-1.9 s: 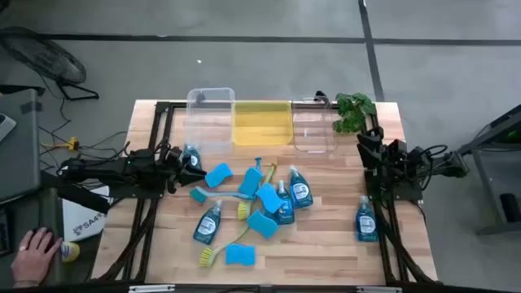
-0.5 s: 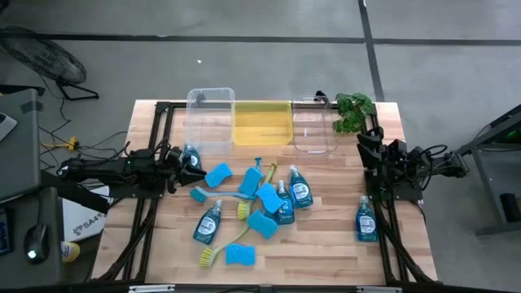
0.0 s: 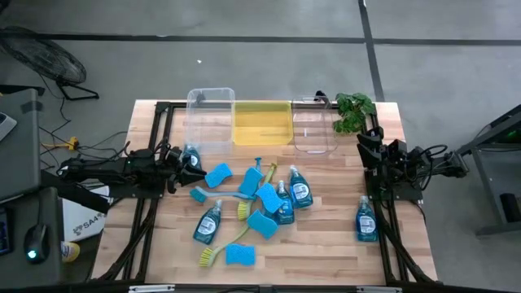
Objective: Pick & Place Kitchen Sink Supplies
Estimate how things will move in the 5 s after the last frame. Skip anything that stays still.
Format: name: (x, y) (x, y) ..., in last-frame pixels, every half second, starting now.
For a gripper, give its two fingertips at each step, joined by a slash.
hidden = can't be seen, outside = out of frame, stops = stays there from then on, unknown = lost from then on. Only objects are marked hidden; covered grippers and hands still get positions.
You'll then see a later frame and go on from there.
robot's right gripper: (356, 144)/(356, 136) (356, 144)/(356, 136) (356, 144)/(356, 136) (356, 144)/(356, 136) (353, 140)/(352, 134) (336, 147)/(336, 144) (333, 149)/(337, 148) (316, 180)/(320, 180) (327, 197)/(335, 197) (350, 205)/(360, 204) (359, 210)/(372, 209)

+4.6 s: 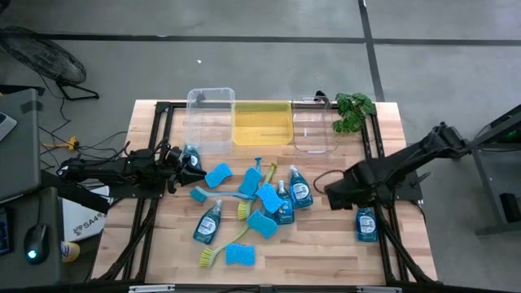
blue dish soap bottle: (366, 221) (366, 221) (366, 221) (366, 222) (365, 222) (364, 223) (365, 225) (361, 227) (351, 223) (337, 210) (323, 198)
robot's right gripper: (355, 208)/(365, 207) (358, 210)/(373, 209) (357, 209)/(373, 210) (359, 206)/(375, 207) (356, 208)/(372, 209) (359, 208)/(369, 208) (359, 209)/(367, 209) (355, 209)/(363, 209) (346, 203)/(353, 204) (332, 190)/(338, 191) (317, 178)/(323, 178)

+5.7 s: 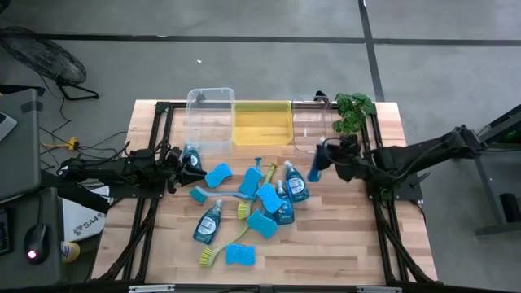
blue dish soap bottle: (317, 162) (330, 128) (326, 119) (313, 111) (308, 108) (304, 108) (304, 109) (303, 110) stops
robot's right gripper: (317, 144)/(323, 143) (328, 113)/(335, 111) (320, 102)/(327, 100) (308, 96)/(315, 94) (306, 93)/(313, 93) (304, 93)/(311, 93) (303, 93)/(309, 93) (304, 97)/(310, 97) (300, 98)/(307, 97) stops

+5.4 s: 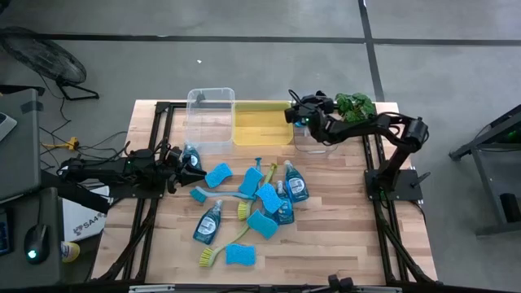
robot's right gripper: (296, 99)/(308, 96) (300, 99)/(312, 95) (296, 105)/(308, 99) (292, 123)/(303, 115) (288, 145)/(297, 135) (292, 159)/(302, 155) (288, 173)/(298, 170) (288, 176)/(301, 171) (284, 170)/(299, 164) (283, 171)/(298, 166) (281, 172)/(295, 168)

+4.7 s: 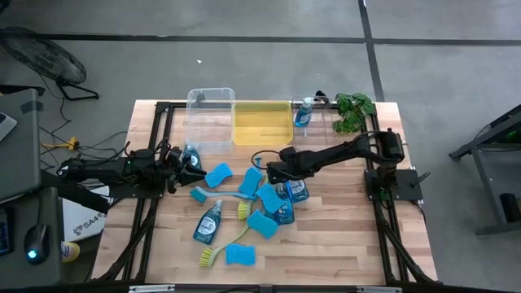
blue dish soap bottle: (296, 183) (296, 184) (296, 189) (295, 190) (292, 185) (288, 175) (291, 161) (309, 144) (326, 131) (330, 125) (325, 121)
robot's right gripper: (281, 171)/(296, 166) (282, 173)/(294, 169) (284, 174)/(291, 172) (285, 175)/(291, 173) (282, 168)/(289, 166) (278, 156)/(285, 154) (282, 142)/(289, 140) (305, 124)/(313, 122) (331, 109)/(339, 107) (323, 110)/(331, 107) (316, 104)/(323, 101)

